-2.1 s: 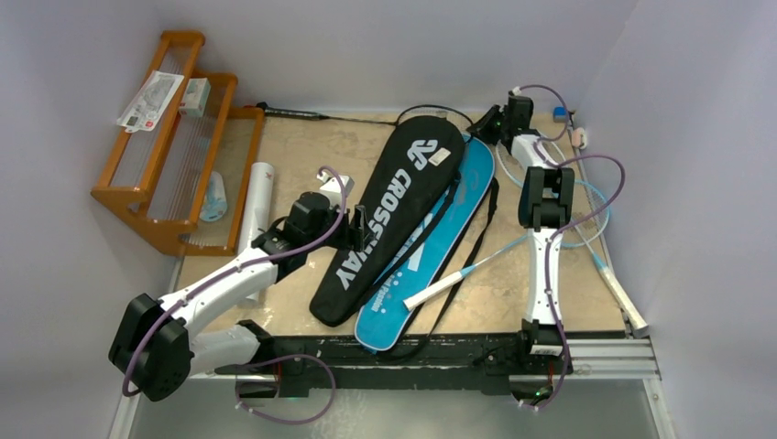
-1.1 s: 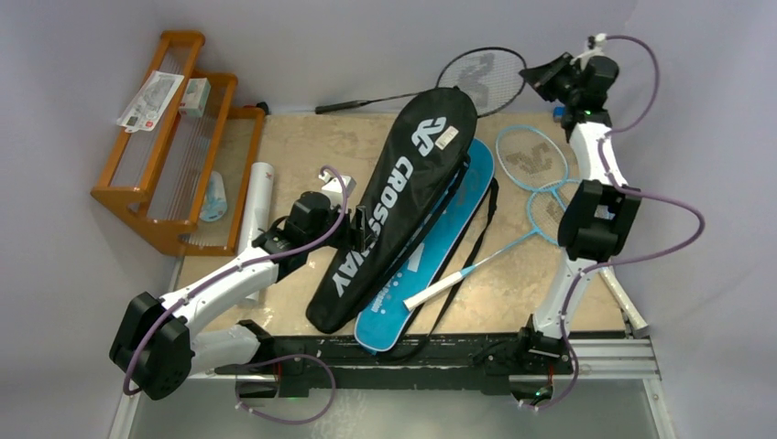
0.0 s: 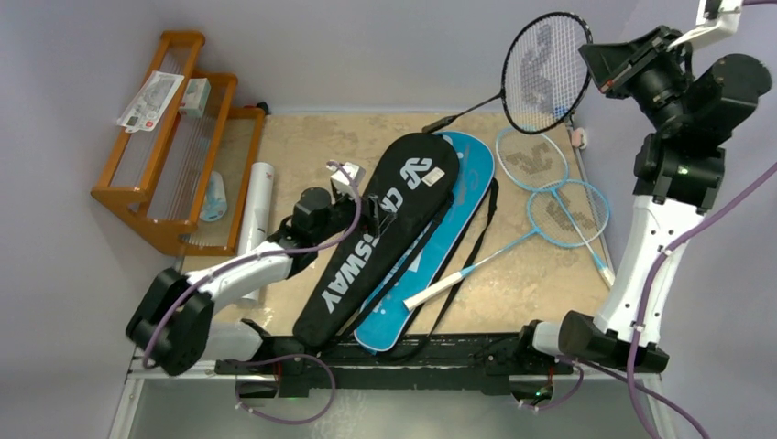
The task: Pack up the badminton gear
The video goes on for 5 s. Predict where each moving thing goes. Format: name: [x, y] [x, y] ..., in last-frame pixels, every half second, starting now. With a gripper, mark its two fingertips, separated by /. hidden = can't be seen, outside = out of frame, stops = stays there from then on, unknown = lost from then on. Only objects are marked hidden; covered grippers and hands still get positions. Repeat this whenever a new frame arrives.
black badminton racket: [512, 85] [527, 108] [510, 125] [501, 122] [495, 98] [461, 104] [442, 145] [435, 207] [436, 225] stops
left gripper: [388, 204]/[388, 232] [419, 183]/[417, 205] [436, 188]/[436, 208] [437, 190]/[435, 206] [424, 193]/[422, 202] [406, 207]/[404, 215] [403, 227]/[399, 235] [406, 245]/[401, 253] [409, 253]/[404, 261] stops
right gripper: [579, 47]/[582, 53] [578, 51]/[581, 57] [566, 60]/[568, 66] [561, 56]/[564, 63] [567, 39]/[570, 47] [539, 91]/[551, 112] [467, 156]/[488, 180] [452, 204]/[463, 221] [443, 219]/[453, 233] [442, 217]/[451, 231] [442, 214]/[450, 225]

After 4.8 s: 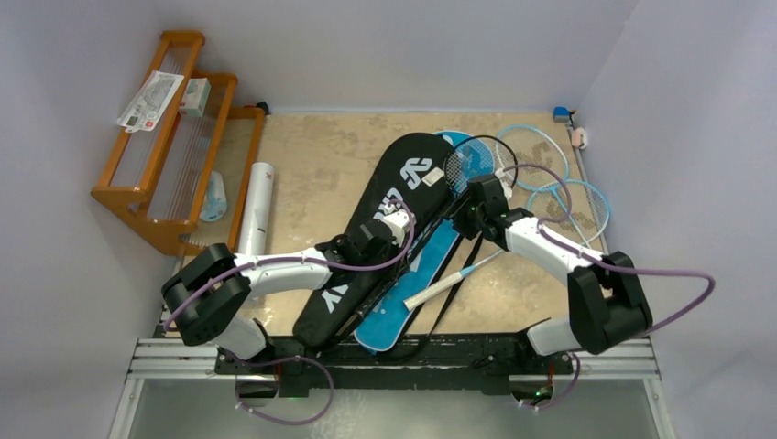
black badminton racket: [435, 226] [435, 224] [466, 220] [471, 238] [470, 255] [470, 269] [471, 282] [472, 292] [476, 293] stops
black Crossway racket bag: [379, 235] [379, 235] [379, 235] [379, 235] [379, 235] [383, 228] [387, 220] [391, 213] stops
left gripper: [408, 255]/[403, 262] [409, 251]/[401, 268] [402, 250]/[393, 276] [403, 248]/[396, 262] [410, 247]/[405, 255] [406, 234]/[401, 241] [402, 220]/[397, 228] [400, 211]/[395, 219] [408, 218]/[403, 225] [416, 219]/[411, 227] [420, 213]/[415, 220]
right gripper: [444, 213]/[453, 227] [438, 215]/[443, 221] [459, 215]/[464, 220] [468, 231]/[474, 234] [467, 245]/[474, 247] [468, 253]/[474, 255] [468, 261]/[474, 263] [470, 269]/[476, 270] [474, 272]/[480, 273] stops

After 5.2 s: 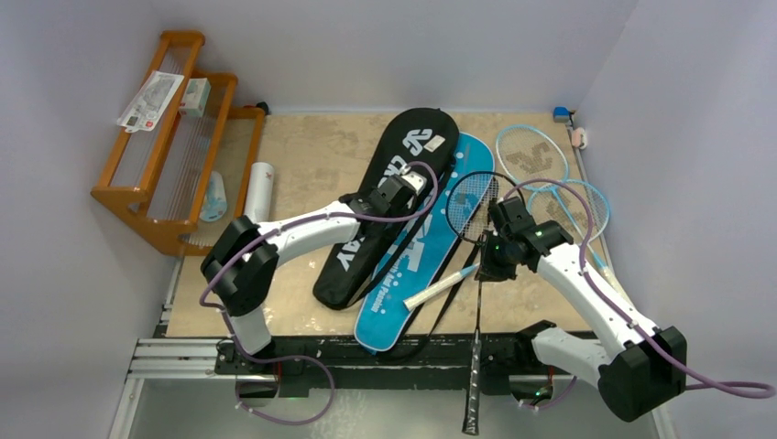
black badminton racket: [478, 298] [471, 298] [457, 287] [442, 272] [435, 261] [431, 255] [425, 248] [417, 241] [407, 239] [404, 236] [402, 233]
black Crossway racket bag: [387, 206] [388, 204] [389, 205] [390, 206] [386, 203] [383, 200] [388, 212] [397, 230] [396, 237] [396, 235] [396, 230]
left gripper: [420, 207]/[415, 215] [416, 202]/[411, 209] [412, 205]/[407, 213] [412, 207]/[407, 214] [416, 218]/[411, 225] [411, 219]/[406, 226] [403, 227]/[398, 234] [397, 242]/[392, 249] [396, 252]/[391, 259] stops
right gripper: [476, 276]/[482, 278] [467, 274]/[473, 275] [452, 265]/[458, 265] [436, 250]/[442, 250] [430, 242]/[436, 242] [426, 237]/[432, 237] [423, 230]/[429, 231] [420, 221]/[427, 225] [414, 214]/[422, 221] [416, 239]/[424, 254] [399, 268]/[405, 283]

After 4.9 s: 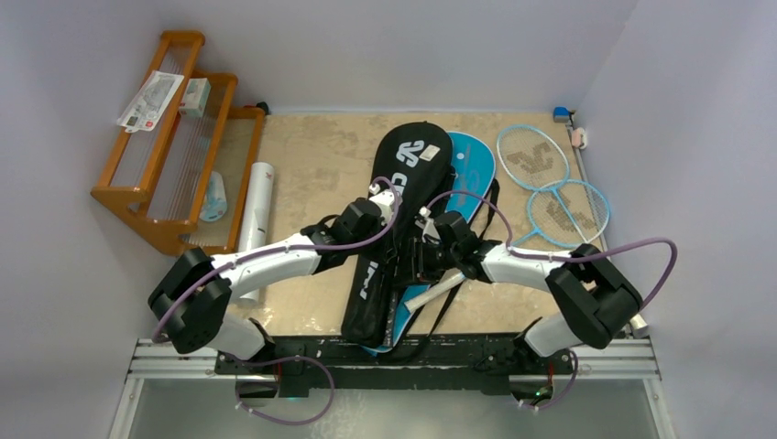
black Crossway racket bag: [396, 230] [395, 229] [391, 229] [393, 225] [402, 220] [407, 209] [404, 203] [403, 203] [405, 199] stops
left gripper: [397, 251]/[392, 258] [397, 250]/[392, 257] [394, 249]/[389, 256] [398, 244]/[393, 251] [409, 247]/[404, 259] [414, 257]/[405, 277] [401, 263]/[392, 280] [414, 245]/[407, 259] [415, 240]/[408, 251] [400, 237]/[392, 247] [387, 242]/[381, 252]
right gripper: [399, 267]/[406, 283] [398, 271]/[403, 283] [398, 266]/[403, 273] [405, 261]/[410, 268] [410, 256]/[415, 263] [416, 243]/[421, 250] [413, 236]/[418, 243] [416, 235]/[421, 243] [424, 236]/[429, 244] [417, 234]/[422, 241] [410, 237]/[416, 245]

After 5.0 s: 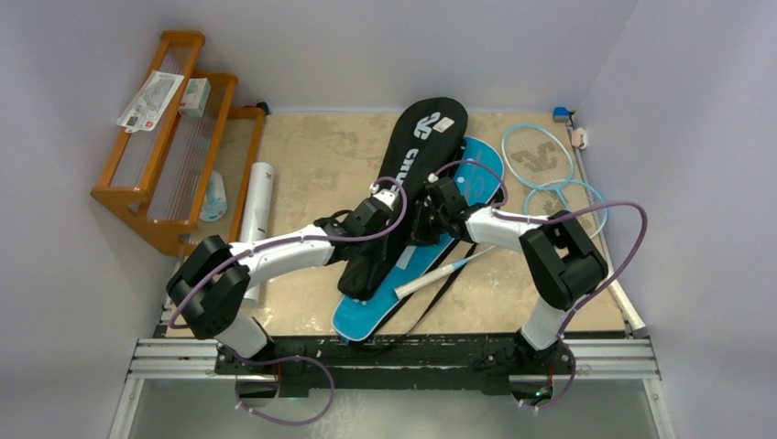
black Crossway racket bag: [403, 196] [404, 194] [412, 191] [417, 189] [405, 189] [395, 190] [392, 194] [395, 199] [404, 206] [405, 230] [406, 229]
blue racket bag: [419, 236] [419, 234] [421, 231] [422, 228] [416, 226] [412, 224] [412, 224] [411, 224] [411, 224] [389, 226] [388, 226]
left gripper: [387, 243]/[381, 252] [385, 241]/[379, 250] [387, 235]/[381, 244] [387, 232]/[381, 241] [374, 239]/[368, 247] [363, 244]/[357, 252] [359, 249]/[353, 257] [363, 250]/[357, 257] [373, 246]/[368, 253] [407, 232]/[402, 240] [446, 214]/[440, 225]
right gripper: [409, 236]/[415, 244] [419, 250]/[426, 256] [428, 247]/[438, 254] [435, 234]/[447, 244] [460, 181]/[461, 206] [471, 141]/[474, 168] [466, 129]/[472, 151] [471, 137]/[474, 143] [493, 140]/[496, 146] [501, 173]/[504, 179] [504, 175]/[507, 181]

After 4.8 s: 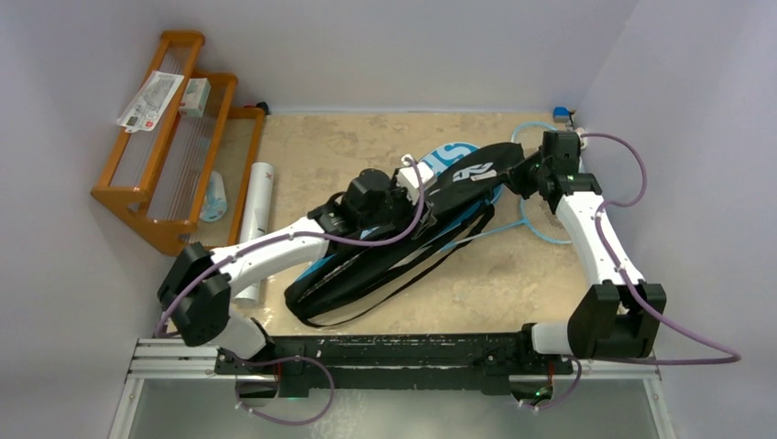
left gripper: [435, 217]/[429, 227] [470, 209]/[464, 221] [481, 209]/[476, 221] [486, 213]/[481, 224] [488, 215]/[483, 226] [483, 217]/[479, 227] [460, 226]/[455, 239] [416, 239]/[411, 255] [405, 245]/[401, 263] [417, 243]/[414, 261] [430, 234]/[427, 251]
right gripper: [504, 175]/[506, 181] [505, 175]/[507, 181] [507, 184]/[510, 190] [507, 189]/[509, 195] [506, 193]/[509, 199] [505, 198]/[507, 204] [506, 199]/[508, 205] [507, 192]/[510, 198] [507, 185]/[509, 191] stops

